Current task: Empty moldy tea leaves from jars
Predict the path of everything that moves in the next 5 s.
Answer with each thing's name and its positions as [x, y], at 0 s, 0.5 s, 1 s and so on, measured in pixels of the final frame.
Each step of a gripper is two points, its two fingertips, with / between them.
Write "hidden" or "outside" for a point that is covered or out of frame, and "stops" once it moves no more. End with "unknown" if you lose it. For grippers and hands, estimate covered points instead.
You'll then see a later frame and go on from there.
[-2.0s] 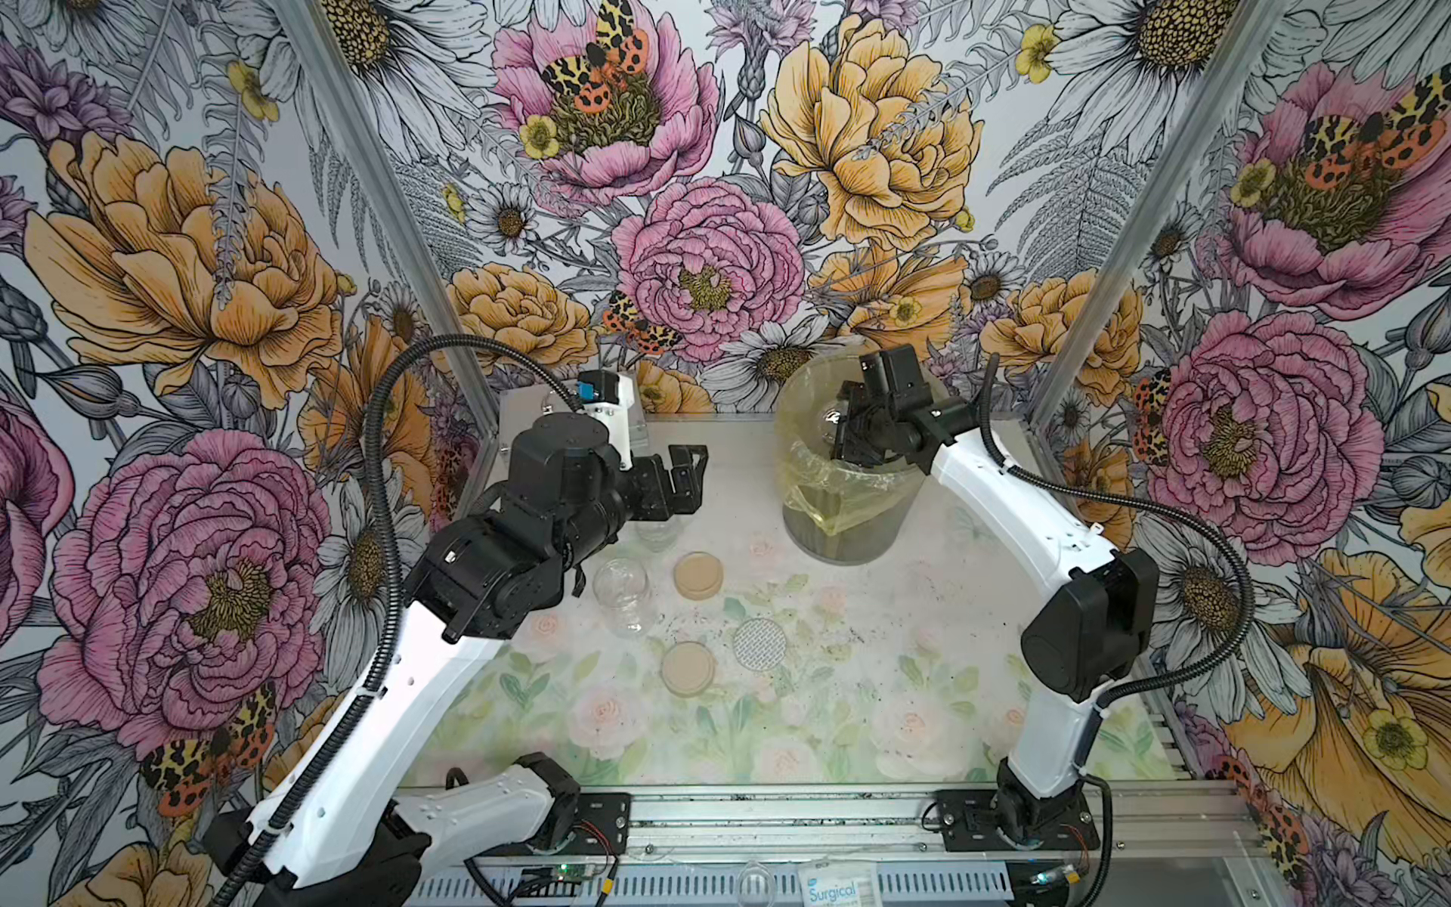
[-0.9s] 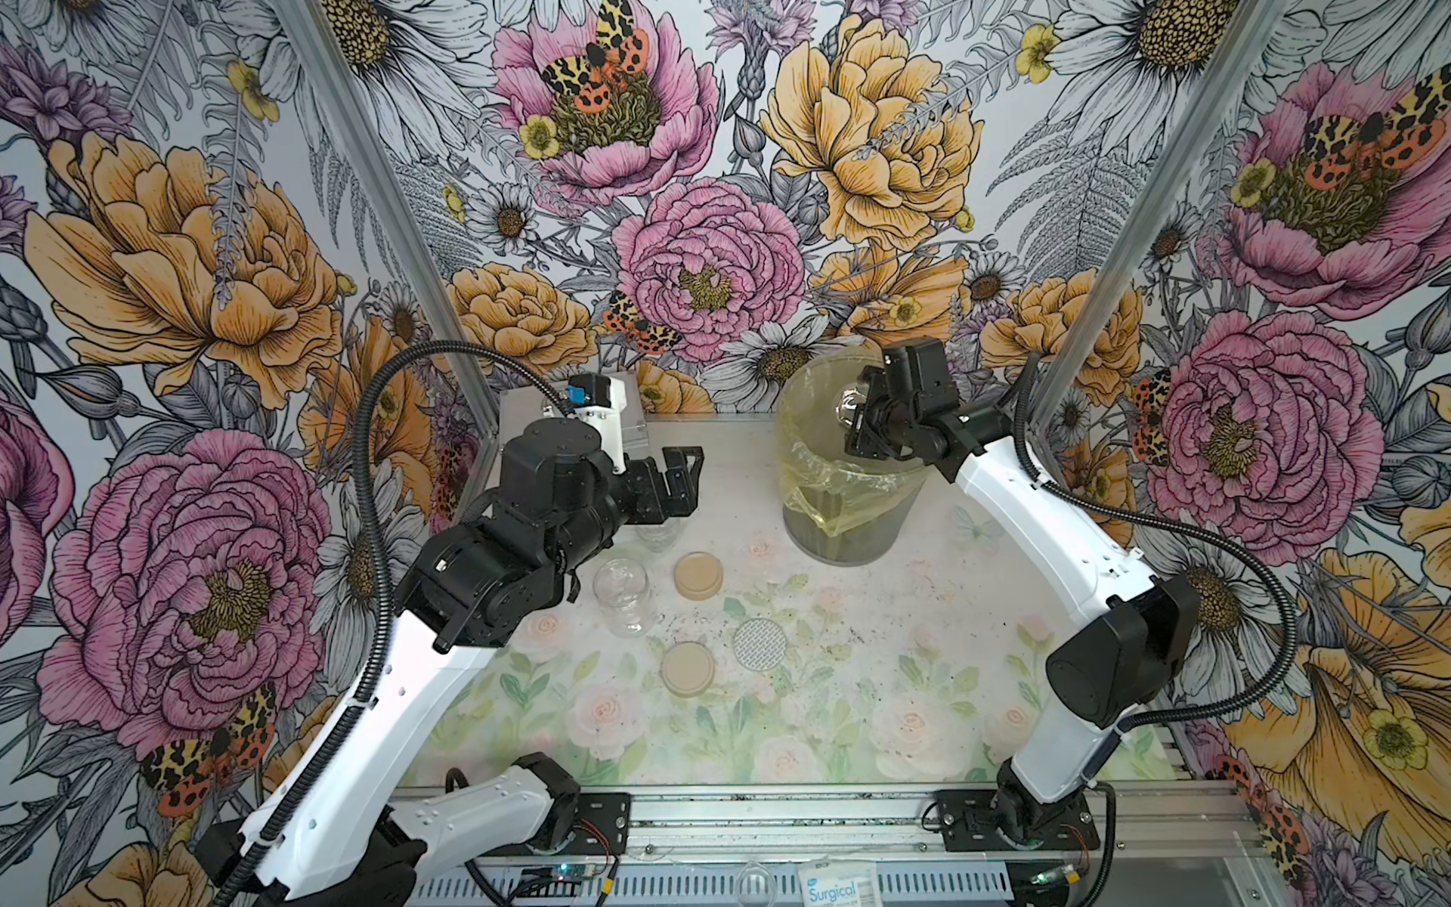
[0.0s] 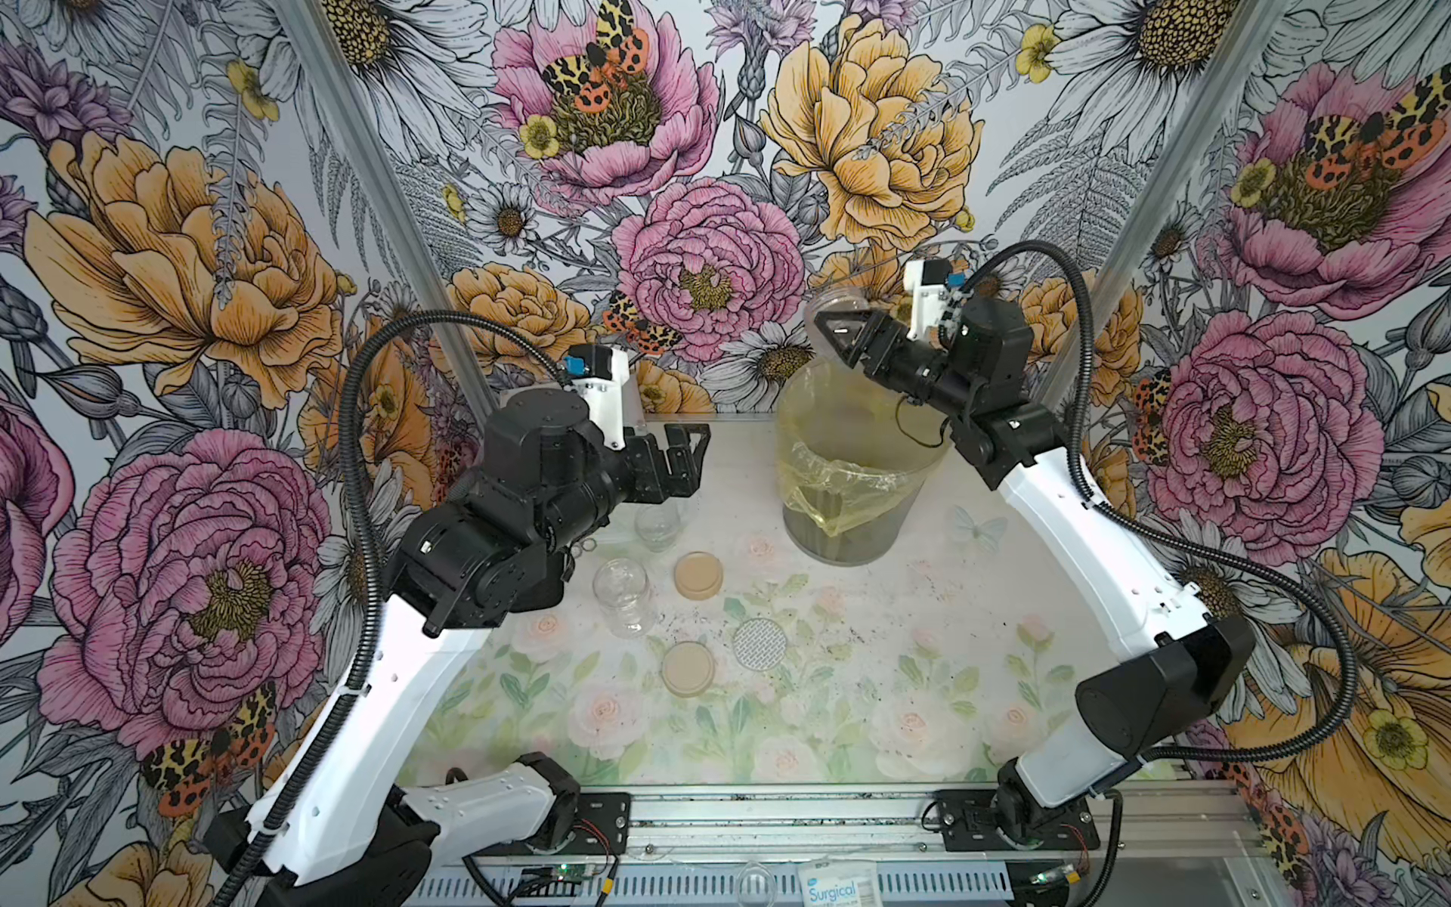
clear glass jar: [841, 324] [860, 349] [869, 401] [857, 442] [851, 450] [856, 453] [867, 446] [875, 410] [854, 389] [829, 400] [815, 412]
robot's left gripper: [636, 433]/[707, 432] [676, 425]/[744, 425] [678, 438]/[746, 441] [685, 458]/[750, 462] [681, 468]/[745, 473] [681, 476]/[744, 480] [680, 472]/[742, 473] [673, 451]/[730, 436] [712, 412]/[739, 382] [761, 414]/[784, 383] [778, 427]/[800, 401]
robot's right gripper: [820, 318]/[845, 334] [865, 327]/[897, 331] [849, 425]/[893, 426] [840, 461]/[884, 451] [840, 480]/[875, 451] [864, 475]/[877, 432] [875, 448]/[886, 403] [872, 399]/[902, 355] [831, 402]/[863, 357] [798, 446]/[814, 394] [796, 442]/[807, 388]

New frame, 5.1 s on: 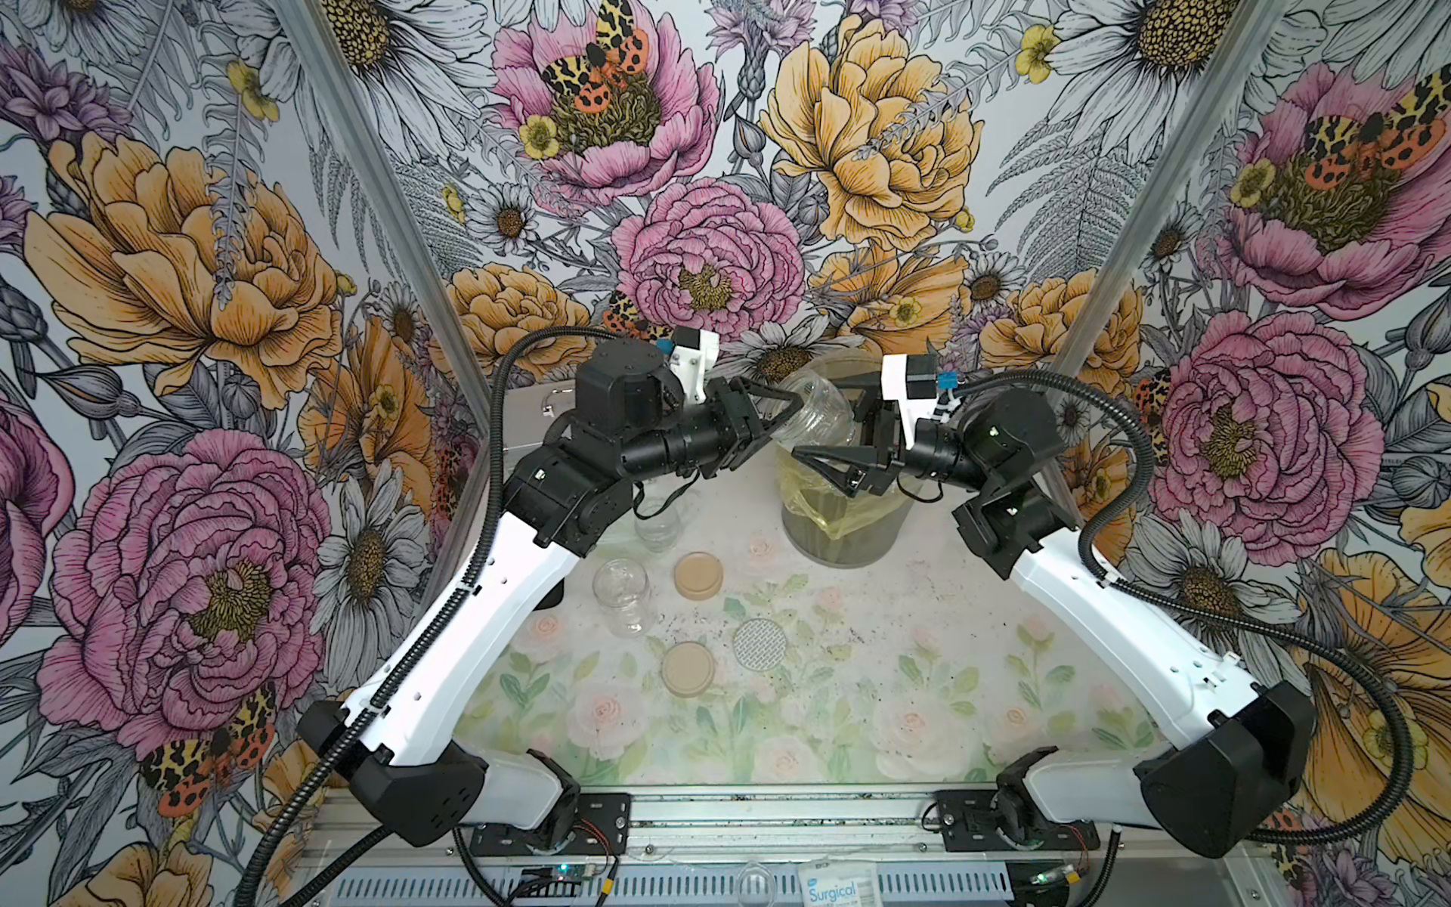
clear glass jar: [816, 415] [809, 438] [744, 441] [717, 454] [728, 498] stops
robot's left gripper: [786, 422]/[803, 403] [784, 447]/[788, 446] [718, 446]/[723, 445] [687, 467]/[692, 466] [710, 510]/[714, 510] [703, 509]/[720, 510] [698, 472]/[731, 472] [612, 471]/[670, 467] [482, 612]/[542, 577] [491, 612]/[548, 581] [529, 551]/[586, 539]
robot's right gripper: [795, 444]/[805, 389] [791, 477]/[796, 417] [813, 475]/[848, 414] [863, 428]/[918, 413] [876, 445]/[931, 432] [880, 445]/[934, 433] [882, 446]/[939, 437] [936, 453]/[1002, 462] [972, 510]/[1036, 530] [952, 563]/[1011, 576] [949, 533]/[1006, 540]

